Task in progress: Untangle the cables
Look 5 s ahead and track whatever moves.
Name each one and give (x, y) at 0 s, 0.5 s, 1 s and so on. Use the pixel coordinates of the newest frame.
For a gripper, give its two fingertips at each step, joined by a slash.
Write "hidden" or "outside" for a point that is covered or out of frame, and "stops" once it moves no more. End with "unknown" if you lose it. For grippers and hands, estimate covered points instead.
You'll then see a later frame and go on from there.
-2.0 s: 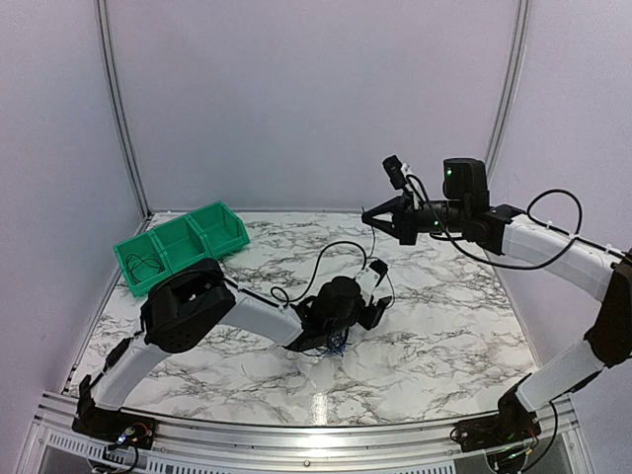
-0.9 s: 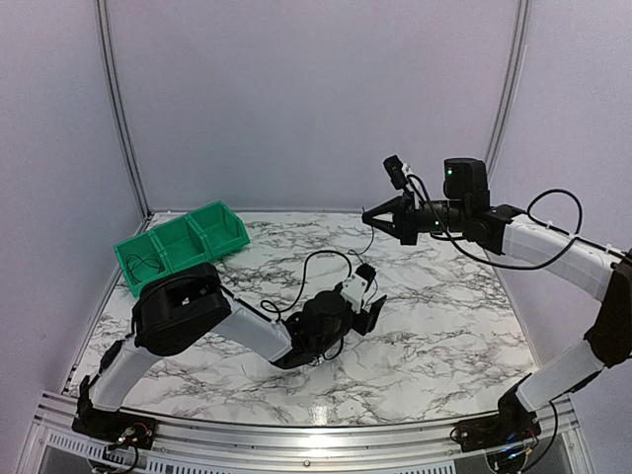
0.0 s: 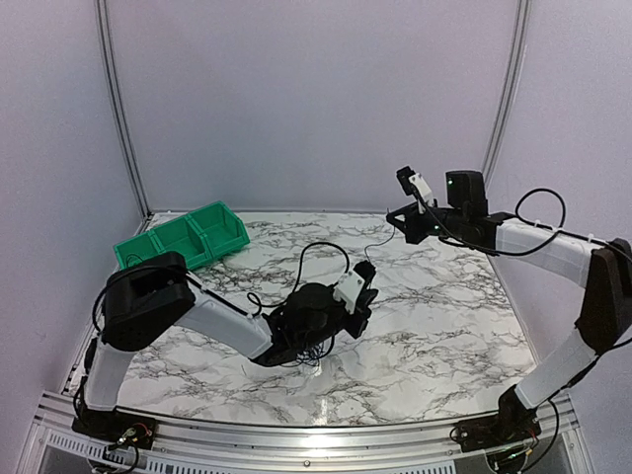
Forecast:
short black cable: (374, 260) (319, 252) (222, 234) (154, 252) (144, 259) (142, 255) (142, 260) (143, 265) stops
robot's left gripper: (376, 294)/(376, 294) (345, 234)/(345, 234) (240, 204)/(240, 204) (168, 219)/(168, 219) (154, 229)/(154, 229) (155, 219)/(155, 219) (153, 230)/(153, 230) (147, 253)/(147, 253) (143, 254)/(149, 251) (121, 231)/(134, 226) (192, 212)/(207, 213)
robot's right gripper: (388, 218)/(388, 218) (383, 239)/(391, 235) (378, 242)/(385, 238) (375, 244)/(381, 239) (375, 244)/(381, 239) (374, 244)/(380, 239) (375, 245)/(380, 240) (375, 246)/(380, 241) (375, 247)/(380, 242) (375, 248)/(380, 242) (370, 252)/(373, 247)

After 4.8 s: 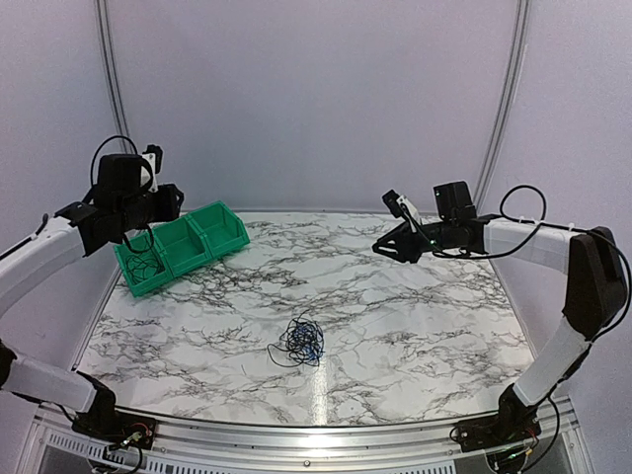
long black cable: (299, 343) (299, 343) (299, 343) (299, 343) (299, 345) (297, 343) (288, 347) (295, 346) (300, 343) (303, 312) (314, 228)
thin black cable: (303, 339) (303, 339) (303, 339) hidden (303, 342) (301, 341) (289, 349) (296, 348) (303, 344) (318, 331) (317, 279)
blue cable: (310, 346) (310, 346) (310, 346) hidden (310, 346) (309, 348) (295, 354) (301, 351) (308, 347) (323, 331) (317, 287)
robot's left gripper: (165, 198)/(181, 197) (235, 226)/(271, 244) (210, 235)/(249, 247) (179, 219)/(222, 222) (179, 218)/(222, 222) (178, 218)/(221, 222) (187, 214)/(219, 223) (246, 307)/(270, 324) (277, 309)/(301, 318) (305, 317)/(314, 317) (311, 321)/(318, 320)
robot's right gripper: (373, 249)/(378, 244) (350, 273)/(351, 268) (309, 346)/(307, 336) (286, 364)/(284, 355) (274, 365)/(275, 352) (270, 363)/(270, 363) (274, 313)/(274, 313) (294, 324)/(294, 324) (293, 321)/(293, 321) (278, 263)/(278, 263) (311, 115)/(311, 115)

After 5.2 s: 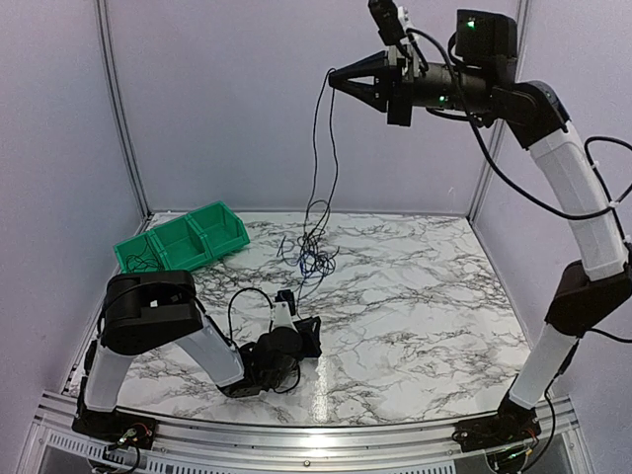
long black cable: (318, 193) (329, 288) (323, 308) (320, 309) (316, 311) (298, 313) (279, 300) (260, 246) (199, 173) (182, 163) (188, 196)
thin black cable: (313, 256) (332, 323) (324, 328) (324, 328) (322, 328) (316, 331) (305, 330) (306, 329) stops
blue cable: (310, 268) (338, 331) (329, 336) (329, 336) (329, 336) (324, 336) (317, 336) stops
robot's left gripper: (312, 322)/(318, 321) (268, 328)/(287, 328) (274, 297)/(296, 308) (310, 270)/(333, 283) (313, 274)/(313, 275) (266, 294)/(266, 294) (240, 267)/(240, 267) (212, 147)/(212, 147) (178, 51)/(178, 51) (166, 54)/(166, 54) (167, 112)/(167, 112)
robot's right gripper: (329, 81)/(329, 81) (315, 199)/(315, 199) (315, 250)/(315, 250) (305, 245)/(305, 245) (308, 257)/(310, 244) (315, 315)/(321, 294) (312, 328)/(314, 322) (309, 327)/(309, 327) (310, 326)/(311, 325) (312, 317)/(316, 305) (330, 275)/(337, 257)

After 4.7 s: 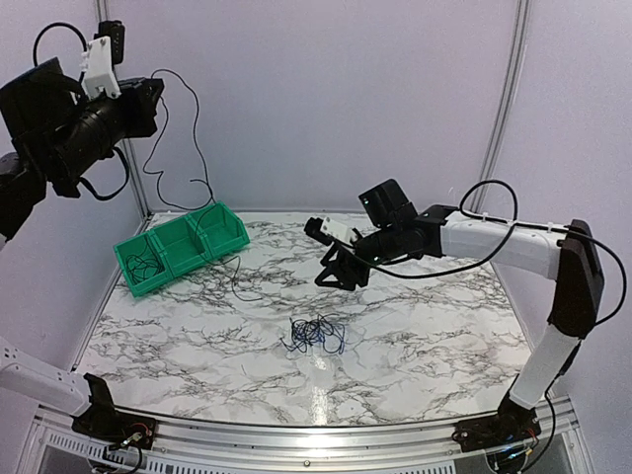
long black cable: (193, 185) (184, 207) (183, 198) (172, 172) (166, 163) (165, 187) (170, 221) (177, 238) (177, 245) stops
robot's left gripper: (162, 84)/(162, 84) (168, 130)/(168, 130) (151, 125)/(151, 125) (153, 101)/(153, 101) (146, 89)/(146, 89) (143, 111)/(143, 111) (162, 177)/(162, 177) (174, 193)/(174, 193) (171, 219)/(171, 218) (183, 230)/(184, 230) (180, 225)/(180, 225)
robot's right gripper: (318, 282)/(324, 264) (335, 278)/(342, 260) (336, 279)/(343, 260) (336, 279)/(343, 261) (335, 284)/(342, 266) (335, 284)/(342, 266) (335, 287)/(341, 269) (334, 292)/(340, 274) (335, 295)/(341, 277) (335, 302)/(340, 284) (335, 304)/(340, 287)

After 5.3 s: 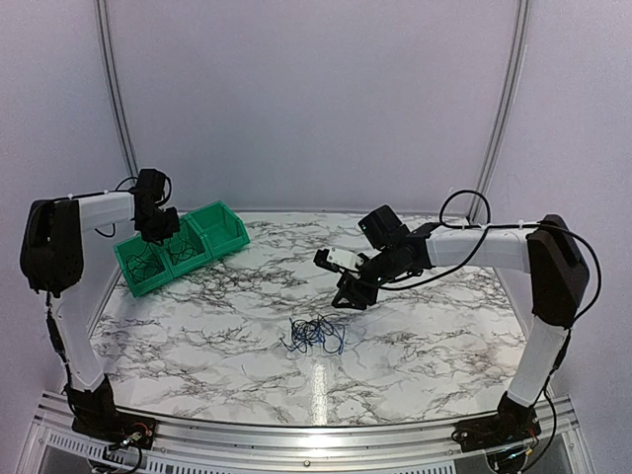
thin black cable: (310, 332) (310, 332) (310, 332) (310, 332) (310, 332) (310, 332) (310, 332) (310, 332) (310, 330) (307, 323) (304, 314)
robot's left gripper: (169, 232)/(170, 232) (166, 232)/(166, 232) (175, 249)/(182, 247) (161, 215)/(177, 212) (223, 212)/(263, 225) (202, 256)/(246, 269) (260, 310)/(276, 313) (278, 330)/(291, 329) (272, 330)/(285, 328) (276, 328)/(289, 325) (300, 318)/(309, 316)
robot's right gripper: (335, 304)/(340, 287) (335, 305)/(340, 287) (335, 306)/(340, 288) (335, 306)/(341, 288) (335, 295)/(341, 276) (352, 269)/(362, 238) (346, 316)/(349, 297) (326, 327)/(328, 314) (303, 326)/(304, 315) (302, 320)/(302, 320) (295, 290)/(295, 290)

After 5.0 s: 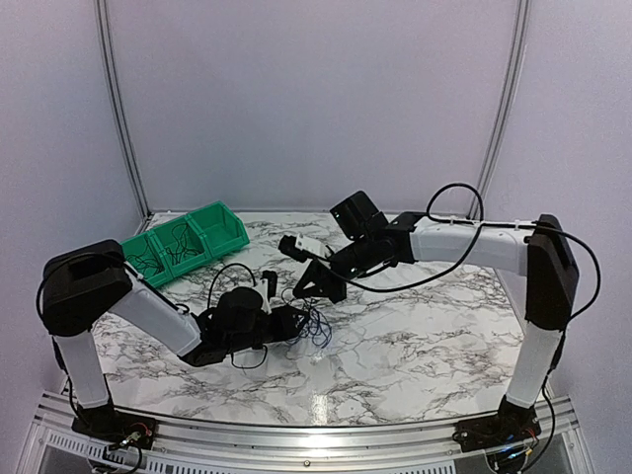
thin black cable: (304, 316) (297, 261) (297, 188) (325, 251) (330, 286) (328, 292) (324, 293) (318, 290) (323, 289) (329, 272) (332, 240)
blue cable: (311, 329) (315, 323) (322, 321) (319, 320) stops
robot's left gripper: (298, 318)/(308, 316) (318, 321)/(319, 321) (321, 321)/(324, 321) (303, 318)/(314, 317) (291, 290)/(303, 291) (316, 280)/(326, 280) (315, 274)/(327, 273) (313, 281)/(313, 281) (312, 286)/(312, 286) (295, 285)/(295, 285) (319, 230)/(319, 230)
robot's right gripper: (296, 294)/(296, 294) (294, 221)/(294, 221) (319, 134)/(319, 134) (328, 232)/(328, 231) (333, 268)/(333, 268) (331, 269)/(331, 268) (328, 278)/(328, 278) (329, 274)/(329, 274) (340, 278)/(340, 278) (353, 251)/(352, 249) (346, 258)/(347, 252)

